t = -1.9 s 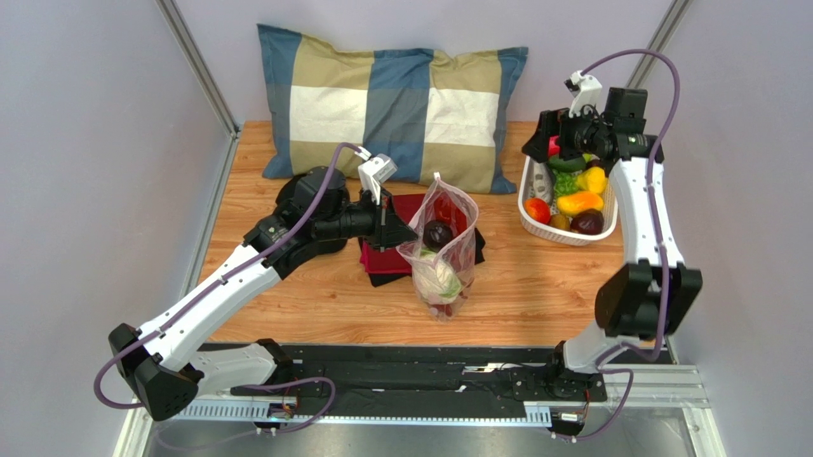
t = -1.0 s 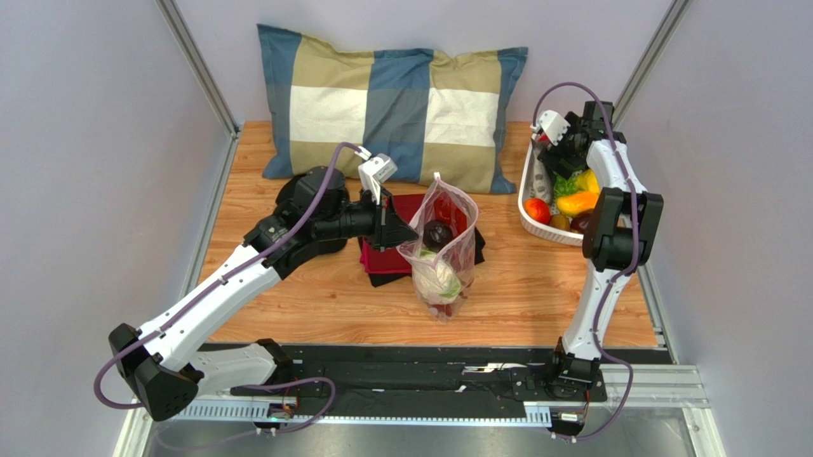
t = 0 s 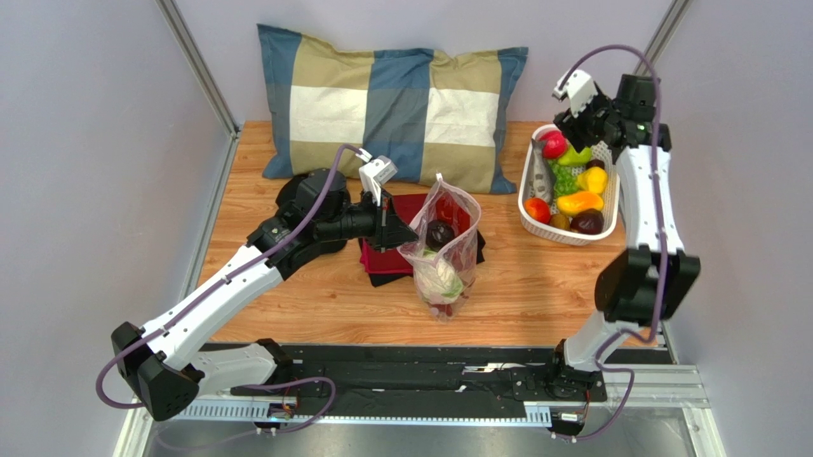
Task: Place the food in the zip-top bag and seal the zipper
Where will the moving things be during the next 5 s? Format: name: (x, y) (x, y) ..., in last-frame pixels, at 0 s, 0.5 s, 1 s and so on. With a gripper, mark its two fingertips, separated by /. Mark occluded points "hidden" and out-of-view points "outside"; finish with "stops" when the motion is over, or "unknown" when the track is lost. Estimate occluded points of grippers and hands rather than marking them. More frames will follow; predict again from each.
dark green avocado: (574, 133) (467, 169) (448, 235) (457, 256) (457, 256) (457, 256) (457, 256) (460, 256) (460, 258) (459, 262) (461, 264)
orange-red tomato: (537, 211) (537, 211) (537, 211) (537, 211) (537, 211) (539, 212) (547, 208) (525, 154) (451, 204) (439, 242) (433, 258)
right gripper: (563, 129)/(579, 149) (471, 157)/(462, 186) (454, 203)/(481, 219) (530, 172)/(550, 186) (534, 196)/(558, 206) (527, 204)/(554, 214) (537, 198)/(562, 207) (522, 149)/(539, 165) (453, 198)/(454, 214) (461, 214)/(495, 229) (546, 195)/(570, 205)

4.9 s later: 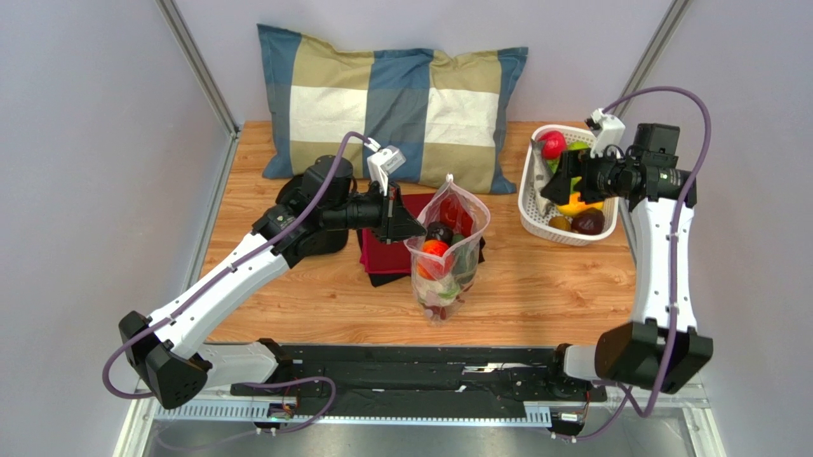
dark green avocado: (461, 264) (461, 264) (461, 264) (461, 264) (461, 264) (461, 264) (461, 265) (461, 265) (441, 282) (443, 290) (446, 286)
dark red apple: (587, 222) (587, 222) (583, 222) (586, 209) (518, 161) (454, 196) (453, 221) (453, 225) (450, 240) (455, 251) (457, 249)
pale green cabbage: (437, 287) (437, 287) (437, 287) (437, 287) (437, 287) (437, 287) (437, 287) (437, 289) (422, 278) (423, 287) (427, 289)
red toy lobster: (448, 260) (448, 260) (448, 260) (448, 260) (448, 260) (448, 260) (448, 262) (448, 264) (458, 260) (462, 272) (457, 277)
left gripper: (426, 230)/(423, 234) (426, 230)/(423, 234) (426, 230)/(423, 234) (426, 230)/(423, 234) (427, 231)/(424, 235) (426, 231)/(423, 235) (427, 232)/(424, 236) (426, 235)/(423, 238) (437, 222)/(434, 226) (450, 248)/(442, 252) (457, 268)/(424, 271)
right gripper: (542, 192)/(565, 203) (576, 219)/(602, 221) (571, 219)/(598, 221) (575, 204)/(600, 204) (517, 153)/(527, 169) (457, 187)/(458, 206) (452, 201)/(481, 221) (475, 211)/(486, 221) (459, 238)/(462, 243) (454, 238)/(457, 244) (461, 228)/(464, 233)

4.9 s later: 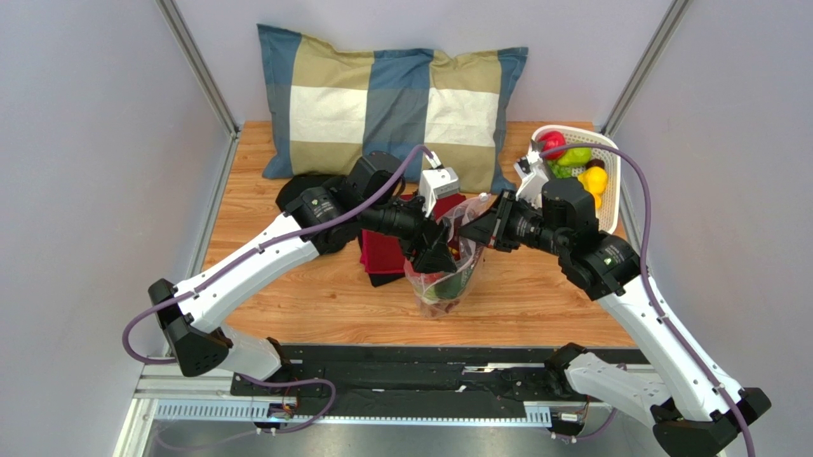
clear zip-top bag: (446, 258) (445, 259) (446, 262) (426, 285) (406, 325) (404, 326) (404, 324) (405, 321) (408, 317) stops
dark green avocado: (446, 287) (448, 283) (454, 276) (428, 307) (387, 336) (384, 337) (385, 336) (386, 333) (388, 330) (392, 325) (398, 337)
orange-red tomato: (429, 260) (428, 260) (427, 259) (400, 288) (378, 311) (379, 311) (379, 309) (379, 307) (380, 305) (379, 291) (376, 305)
dark red apple: (457, 249) (457, 250) (459, 251) (434, 274) (422, 313) (420, 313) (420, 310) stops
pale green cabbage: (427, 289) (428, 288) (432, 282) (401, 311) (366, 331) (365, 333) (367, 333) (369, 331) (371, 328) (370, 314) (378, 332)
red toy lobster: (457, 277) (456, 279) (456, 280) (438, 301) (415, 341) (414, 343) (414, 340) (415, 337) (418, 332) stops
left gripper: (456, 268)/(423, 270) (462, 269)/(431, 277) (437, 259)/(425, 264) (385, 270)/(380, 274) (388, 291)/(384, 295) (391, 292)/(387, 295) (391, 290)/(387, 294) (388, 289)/(384, 293) (390, 284)/(386, 291) (428, 226)/(425, 266) (455, 272)/(450, 282)
right gripper: (461, 228)/(464, 234) (461, 223)/(464, 229) (466, 223)/(468, 228) (507, 223)/(483, 260) (486, 255)/(474, 299) (468, 273)/(462, 309) (461, 281)/(457, 310) (462, 282)/(455, 305) (461, 286)/(456, 295) (459, 285)/(455, 290) (461, 282)/(458, 287)

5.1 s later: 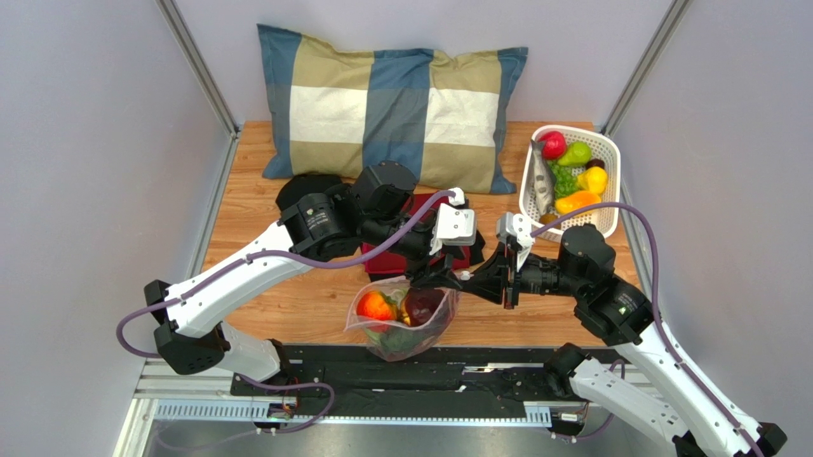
clear zip-top bag: (404, 315) (404, 311) (410, 313) (428, 310) (433, 304) (448, 311) (453, 290) (468, 288) (479, 288) (490, 282) (490, 282)
dark green avocado: (399, 339) (400, 333) (403, 330) (413, 321) (421, 323) (436, 330) (446, 297) (456, 285) (472, 274) (490, 264) (490, 264)
orange-red tomato: (376, 308) (375, 301) (379, 296) (394, 292) (400, 289) (411, 300) (423, 268) (439, 262) (457, 255) (470, 250) (470, 250)
dark red apple: (422, 305) (414, 300) (421, 303) (435, 299) (441, 295) (454, 301) (457, 267) (471, 261) (489, 261) (503, 259) (503, 259)
pale green cabbage: (380, 335) (379, 328) (382, 325) (395, 319) (401, 318) (417, 322) (424, 304) (439, 303) (453, 296) (467, 289) (467, 289)
red toy lobster: (420, 329) (423, 326) (427, 328) (442, 323) (450, 319) (469, 322) (464, 310) (475, 307) (483, 306) (492, 305) (492, 305)
left gripper: (459, 282)/(453, 286) (466, 278)/(461, 282) (447, 286)/(442, 289) (406, 290)/(401, 292) (369, 291)/(365, 293) (374, 291)/(371, 294) (393, 249)/(389, 253) (416, 235)/(412, 239) (434, 210)/(429, 225) (396, 170)/(389, 214) (329, 157)/(323, 211)
right gripper: (461, 282)/(459, 287) (465, 279)/(462, 284) (464, 282)/(462, 286) (478, 277)/(477, 281) (495, 275)/(494, 279) (506, 280)/(505, 284) (494, 248)/(493, 253) (508, 228)/(508, 234) (517, 229)/(520, 247) (521, 226)/(532, 263) (525, 230)/(540, 260)

